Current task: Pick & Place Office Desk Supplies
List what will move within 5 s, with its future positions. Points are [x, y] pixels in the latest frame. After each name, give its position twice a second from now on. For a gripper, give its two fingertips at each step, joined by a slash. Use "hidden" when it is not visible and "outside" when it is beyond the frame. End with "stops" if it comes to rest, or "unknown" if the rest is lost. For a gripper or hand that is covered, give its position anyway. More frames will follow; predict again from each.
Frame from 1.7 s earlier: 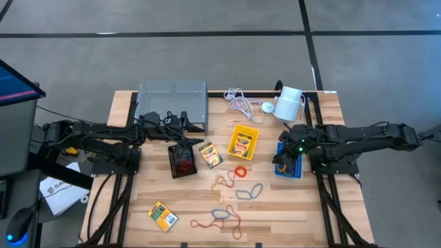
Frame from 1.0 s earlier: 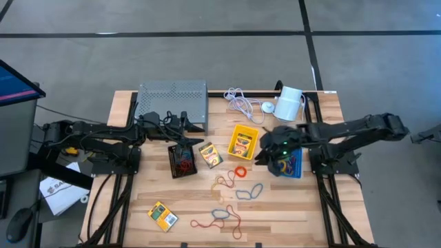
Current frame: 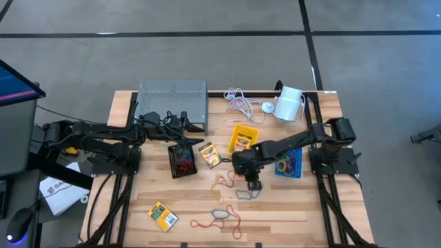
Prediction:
red hair tie: [240, 172] hidden hidden hidden hidden [240, 172] hidden hidden [242, 167] [251, 158] [271, 149]
robot's right gripper: [246, 180]/[246, 176] [242, 179]/[241, 175] [241, 177]/[241, 172] [240, 177]/[239, 168] [242, 179]/[241, 171] [242, 179]/[241, 172] [241, 176]/[241, 174] [242, 174]/[242, 174] [242, 170]/[242, 170] [254, 161]/[254, 161] [273, 152]/[273, 152]

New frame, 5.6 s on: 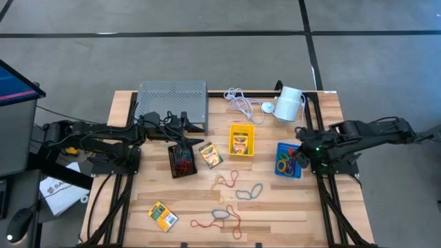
robot's left gripper: [205, 132]/[204, 140] [205, 132]/[204, 141] [205, 132]/[204, 141] [205, 132]/[204, 141] [205, 132]/[204, 141] [206, 132]/[206, 140] [208, 136]/[210, 142] [208, 141]/[209, 148] [210, 150]/[210, 158] [213, 158]/[212, 164] [214, 158]/[213, 161]
robot's right gripper: [292, 155]/[292, 155] [294, 158]/[294, 158] [294, 161]/[294, 161] [292, 162]/[292, 162] [289, 165]/[293, 159] [288, 163]/[293, 156] [288, 163]/[292, 156] [288, 164]/[291, 158] [263, 163]/[264, 158] stops

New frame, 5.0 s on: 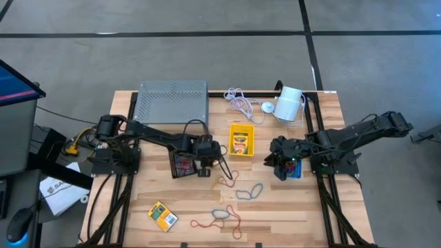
yellow crayon box: [211, 155] [211, 155] hidden hidden [212, 171] stops
robot's left gripper: [214, 158]/[213, 161] [213, 158]/[213, 158] [212, 161]/[212, 161] [212, 168]/[212, 169] [215, 175]/[215, 175] [210, 160]/[210, 166] [204, 158]/[205, 164] stops
robot's right gripper: [264, 164]/[264, 161] [264, 164]/[264, 161] [264, 164]/[264, 161] [264, 165]/[264, 162] [264, 165]/[264, 162] [264, 166]/[265, 163] [266, 172]/[266, 168] stops

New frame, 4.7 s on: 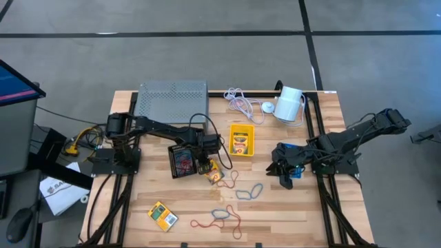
yellow crayon box: [214, 171] [212, 172] [209, 172] [207, 173] [211, 163] [212, 158] [218, 152] [227, 147] [235, 141] stops
robot's left gripper: [205, 160]/[206, 165] [205, 160]/[206, 166] [205, 163]/[205, 163] [205, 164]/[205, 164] [207, 158]/[207, 158] [208, 157]/[208, 157] [214, 150]/[214, 150] [222, 135]/[222, 135] [231, 135]/[231, 135] [232, 137]/[232, 137] [231, 138]/[231, 138]

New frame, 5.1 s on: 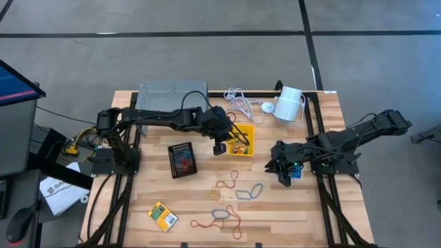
robot's left gripper: [231, 139]/[231, 139] [233, 143]/[233, 143] [234, 142]/[234, 143] [234, 137]/[235, 140] [231, 142]/[231, 146] [202, 158]/[200, 164] [179, 185]/[178, 191] [158, 198]/[158, 204] [159, 204]/[160, 209] [157, 198]/[156, 204] [160, 201]/[158, 206]
robot's right gripper: [265, 171]/[265, 168] [265, 171]/[265, 168] [265, 171]/[265, 168] [265, 171]/[265, 168] [265, 171]/[265, 168] [265, 171]/[265, 168] [259, 173]/[258, 169] [258, 178]/[257, 174] [259, 186]/[258, 183] stops

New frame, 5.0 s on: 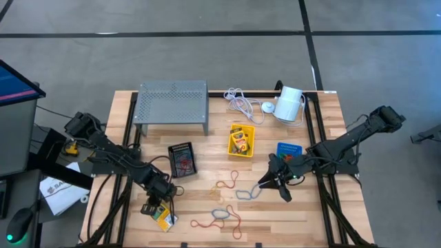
yellow crayon box with barcode: [163, 216] [163, 216] [164, 218] [166, 220] [167, 221] [171, 216] [175, 212] stops
robot's left gripper: [160, 201]/[158, 206] [159, 202]/[156, 207] [158, 203]/[155, 208] [156, 208]/[155, 208] [158, 209]/[158, 209] [166, 204]/[166, 204] [172, 201]/[172, 201] [174, 200]/[174, 200] [169, 199]/[169, 200] [170, 194]/[171, 201] [171, 198]/[173, 204]
robot's right gripper: [259, 187]/[259, 184] [259, 188]/[259, 184] [259, 188]/[259, 184] [259, 188]/[259, 184] [256, 184]/[255, 180] [251, 180]/[250, 176] [234, 182]/[232, 174] [236, 181]/[235, 174] [238, 185]/[236, 179] [243, 195]/[240, 188] [243, 195]/[240, 188]

